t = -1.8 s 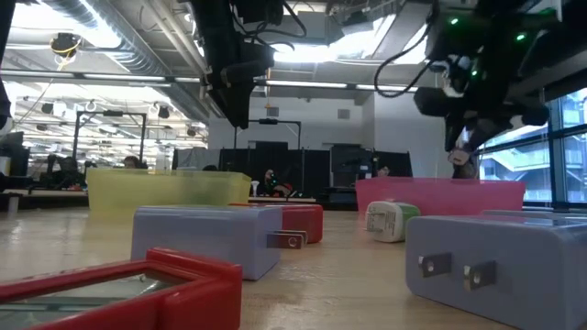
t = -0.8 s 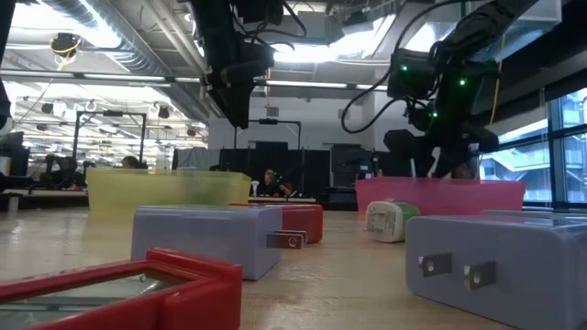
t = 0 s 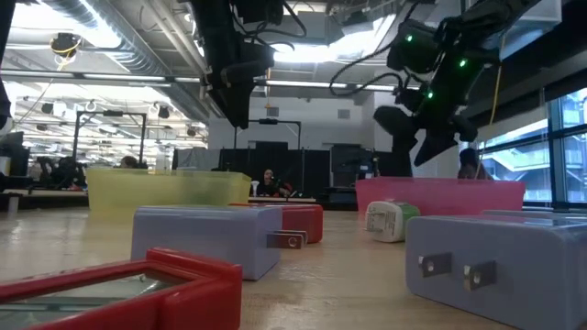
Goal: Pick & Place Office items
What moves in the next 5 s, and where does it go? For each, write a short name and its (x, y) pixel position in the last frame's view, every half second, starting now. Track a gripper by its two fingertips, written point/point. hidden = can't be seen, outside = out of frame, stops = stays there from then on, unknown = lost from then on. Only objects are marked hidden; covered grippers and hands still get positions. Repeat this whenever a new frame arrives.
lavender wall charger: (536, 229) (536, 229) (536, 229) (536, 229) (536, 229) (530, 220) (490, 168) (426, 117) (442, 160) (453, 193) (456, 206)
robot's right gripper: (393, 165)/(415, 165) (429, 155)/(431, 166) (508, 139)/(486, 162) (555, 167)/(495, 184) outside/(507, 225) outside/(526, 246) (501, 166)/(471, 159) (424, 123)/(421, 114) (452, 180)/(452, 168) (437, 190)/(443, 183) (432, 188)/(447, 181)

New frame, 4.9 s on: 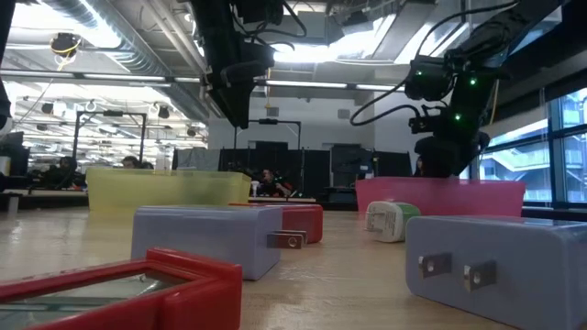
green and white charger: (393, 222) (393, 222) (393, 222) (393, 222) (398, 222) (392, 221) (385, 178) (379, 106) (368, 96) (398, 124) (422, 149)
robot's right gripper: (434, 190)/(447, 183) (401, 148)/(416, 151) (401, 126)/(389, 142) (390, 169)/(371, 178) (420, 243)/(379, 232) (402, 236)/(381, 232) (386, 217)/(377, 220) (376, 112)/(372, 118) (364, 101)/(366, 104) (390, 129)/(400, 129) (428, 155)/(441, 152)

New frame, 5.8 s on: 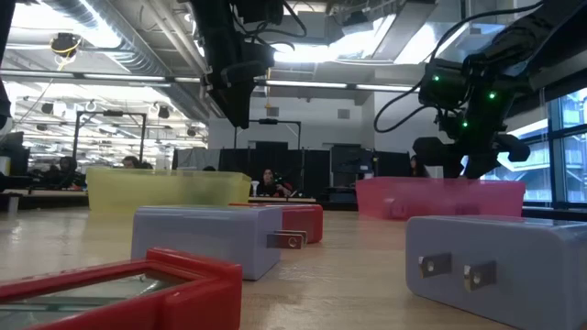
robot's left gripper: (237, 127)/(245, 130) (237, 127)/(245, 130) (237, 127)/(245, 130) (237, 127)/(245, 130) (243, 126)/(251, 128) (272, 119)/(282, 116) (282, 113)/(290, 103) (288, 106)/(287, 99) (290, 109)/(287, 103) (302, 101)/(303, 95) (312, 93)/(316, 86)
robot's right gripper: (447, 187)/(461, 186) (447, 187)/(461, 186) (441, 185)/(462, 181) (402, 141)/(418, 142) (401, 109)/(418, 114) (411, 113)/(425, 119) (572, 156)/(569, 184) outside outside outside outside

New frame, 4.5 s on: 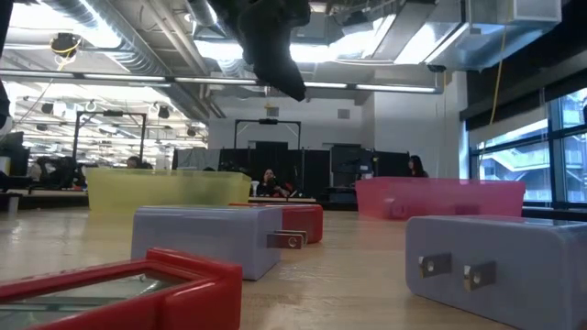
red-framed sand timer: hidden hidden hidden (550, 138) (424, 104) (390, 86) (371, 75) (368, 73) (366, 71) (333, 106) (278, 147)
robot's left gripper: (302, 101)/(303, 95) (312, 93)/(316, 86) (312, 94)/(316, 87) (324, 83)/(329, 73) (342, 61)/(352, 47) (354, 78)/(365, 68) (359, 77)/(372, 55) (356, 81)/(369, 62) (359, 75)/(365, 66) (337, 103)/(342, 97) (268, 151)/(272, 150)
robot's right gripper: outside outside outside (551, 139)/(514, 131) (404, 110)/(404, 97) (376, 95)/(377, 81) (355, 79)/(356, 66) (352, 74)/(352, 61) (350, 78)/(350, 62) (354, 62)/(353, 51) (418, 75)/(413, 77)

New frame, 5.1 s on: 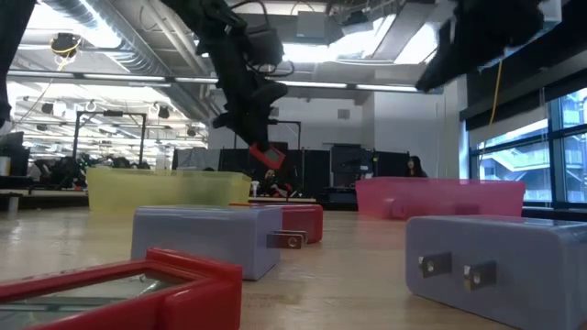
red-framed sand timer: (267, 155) (212, 152) (199, 170) (186, 188) stops
red wall charger: (277, 224) (277, 224) (277, 224) (277, 224) (277, 224) (277, 224) (277, 224) (277, 224) (279, 224) (367, 191) (419, 170)
robot's left gripper: (262, 154)/(266, 152) (208, 146)/(212, 147) (189, 174)/(193, 175) (193, 162)/(202, 164) (218, 141)/(226, 141) (199, 129)/(203, 133) (151, 109)/(154, 116) (152, 106)/(156, 113) (154, 107)/(158, 113) (155, 107)/(159, 113) (168, 103)/(173, 110)
robot's right gripper: (424, 90)/(418, 89) (424, 128)/(423, 123) (411, 116)/(416, 113) (408, 114)/(414, 111) (408, 111)/(409, 112) (353, 75)/(335, 86) (317, 102)/(285, 119) (295, 163)/(245, 170) (278, 244)/(240, 229) (389, 217)/(352, 218) (419, 172)/(398, 171)

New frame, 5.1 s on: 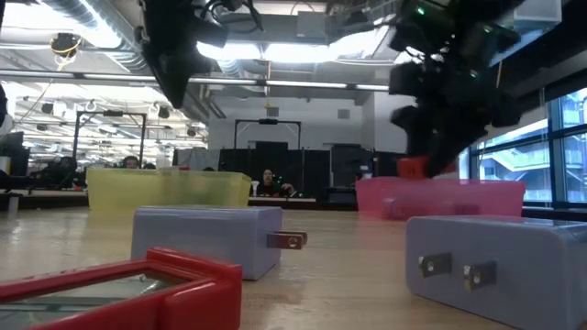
red wall charger: (427, 167) (426, 151) (431, 173) (428, 191) (426, 203) (426, 207) (426, 207) (426, 207) (426, 207) hidden hidden
robot's left gripper: (171, 101)/(176, 108) (181, 96)/(187, 104) (184, 95)/(191, 103) (185, 96)/(191, 104) (184, 96)/(191, 104) (199, 109)/(200, 112) (186, 100)/(187, 104) (184, 99)/(187, 103) (182, 100)/(186, 104) (176, 99)/(186, 101) (171, 94)/(180, 95)
robot's right gripper: (426, 175)/(407, 173) (412, 156)/(421, 151) (418, 177)/(432, 174) (412, 192)/(428, 191) (407, 191)/(427, 190) (397, 169)/(417, 175) (391, 150)/(399, 164) (518, 57)/(444, 96) outside/(438, 63) outside/(418, 178) outside/(417, 238)

